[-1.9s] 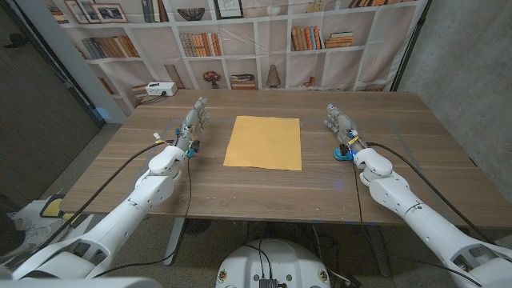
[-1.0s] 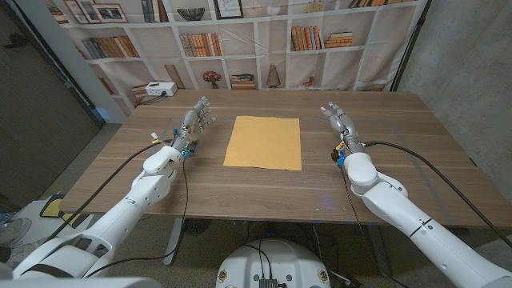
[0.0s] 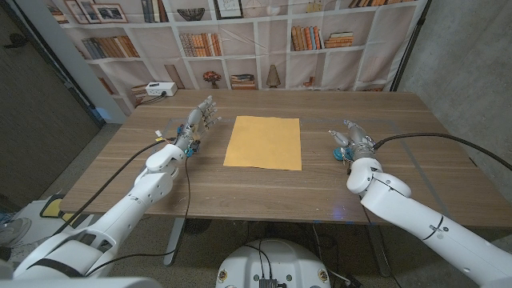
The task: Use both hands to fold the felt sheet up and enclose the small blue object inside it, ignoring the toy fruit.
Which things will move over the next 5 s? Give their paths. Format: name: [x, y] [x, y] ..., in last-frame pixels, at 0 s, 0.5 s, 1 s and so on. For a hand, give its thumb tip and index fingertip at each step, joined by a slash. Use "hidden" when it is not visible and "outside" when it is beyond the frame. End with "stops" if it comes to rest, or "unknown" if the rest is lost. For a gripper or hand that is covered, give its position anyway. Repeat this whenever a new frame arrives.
small blue object: [344, 154] [344, 154] [344, 154] [344, 154] [344, 154] [344, 154] [344, 153] [345, 153] [343, 152] [336, 143] [324, 133]
right robot hand: [330, 131]/[345, 121] [330, 139]/[346, 127] [331, 146]/[348, 132] [333, 151]/[349, 133] [332, 150]/[351, 137] [328, 155]/[345, 140] [330, 158]/[346, 142] [335, 158]/[348, 145] [332, 157]/[345, 143] [327, 150]/[338, 133] [316, 141]/[325, 123]

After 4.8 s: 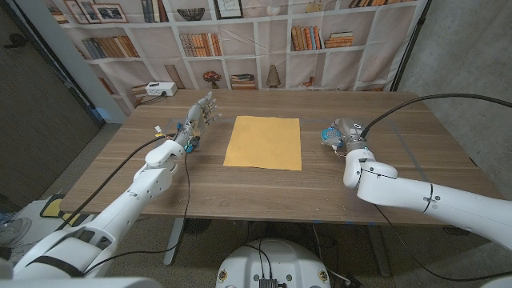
small blue object: [331, 135] [314, 130] [296, 124] [278, 118] [273, 123] [267, 128] [264, 131] [264, 134] [264, 133] [268, 134] [269, 135]
right robot hand: [322, 143]/[333, 125] [306, 138]/[313, 120] [290, 133]/[294, 115] [274, 128]/[274, 110] [271, 133]/[267, 116] [268, 139]/[260, 122] [267, 143]/[257, 126] [268, 146]/[257, 130] [270, 141]/[256, 130] [274, 142]/[258, 130] [272, 135]/[261, 123]

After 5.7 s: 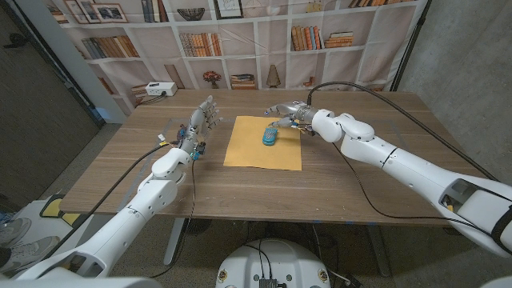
small blue object: [270, 137] [270, 137] [270, 137] [271, 137] [273, 136] [275, 136] [275, 137] [270, 140] [264, 141] [260, 142] [258, 144]
yellow felt sheet: [265, 142] [265, 142] [265, 142] [266, 142] [268, 142] [270, 142] [270, 142] [266, 140] [262, 139] [258, 138] [254, 138]
left robot hand: [209, 101]/[211, 96] [210, 101]/[213, 96] [211, 101]/[214, 97] [212, 101]/[214, 96] [212, 101]/[214, 96] [211, 100]/[214, 95] [214, 102]/[217, 97] [218, 109]/[218, 104] [232, 122]/[229, 111] [226, 140]/[230, 130] [224, 136]/[221, 133]
right robot hand: [269, 126]/[266, 113] [277, 128]/[279, 116] [286, 131]/[293, 119] [291, 136]/[298, 124] [292, 143]/[298, 128] [294, 150]/[298, 133] [293, 148]/[297, 133] [292, 141]/[294, 132] [288, 137]/[289, 129] [282, 134]/[285, 127] [279, 132]/[282, 126]

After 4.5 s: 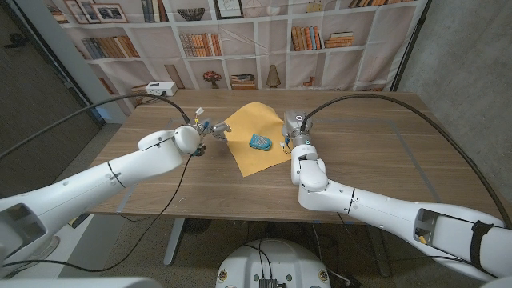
small blue object: [260, 142] [258, 144] [257, 145] [256, 146] [255, 146] [250, 147] [247, 146] stops
yellow felt sheet: [258, 138] [254, 138] [254, 138] [253, 141] [252, 144] [249, 148] [246, 148] [244, 144] [242, 141] [244, 137] [246, 134]
left robot hand: [226, 140]/[230, 130] [224, 136]/[221, 133] [226, 139]/[222, 135] [230, 139]/[226, 135] [233, 139]/[228, 133] [234, 138]/[228, 132] [235, 136]/[228, 131] [235, 135]/[228, 130] [236, 133]/[229, 129] [230, 126]/[223, 119] [228, 120]/[222, 110]
right robot hand: [282, 134]/[285, 127] [279, 132]/[282, 126] [278, 130]/[280, 124] [272, 132]/[270, 125] [264, 140]/[262, 133] [256, 150]/[256, 143] [252, 154]/[251, 149] [251, 155]/[248, 151] [249, 155]/[244, 154] [251, 155]/[246, 151] [253, 155]/[248, 150]

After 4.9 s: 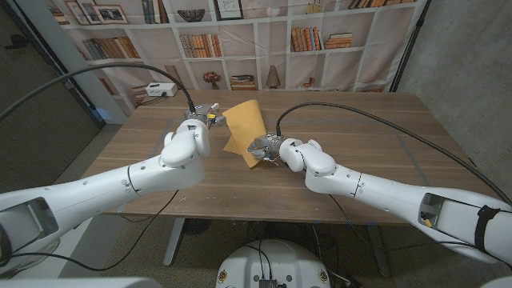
left robot hand: [225, 120]/[219, 110] [239, 118]/[234, 111] [254, 116]/[248, 111] [255, 119]/[250, 114] [252, 122]/[249, 117] [250, 125]/[248, 119] [249, 126]/[248, 120] [249, 127]/[247, 120] [247, 125]/[245, 118] [245, 119]/[240, 111] [243, 114]/[235, 103]
right robot hand: [253, 154]/[248, 150] [254, 155]/[249, 150] [256, 156]/[249, 151] [257, 156]/[252, 151] [259, 155]/[254, 151] [261, 152]/[257, 147] [265, 137]/[261, 131] [269, 122]/[265, 115] [272, 112]/[268, 104] [273, 110]/[270, 102] [274, 109]/[272, 100]

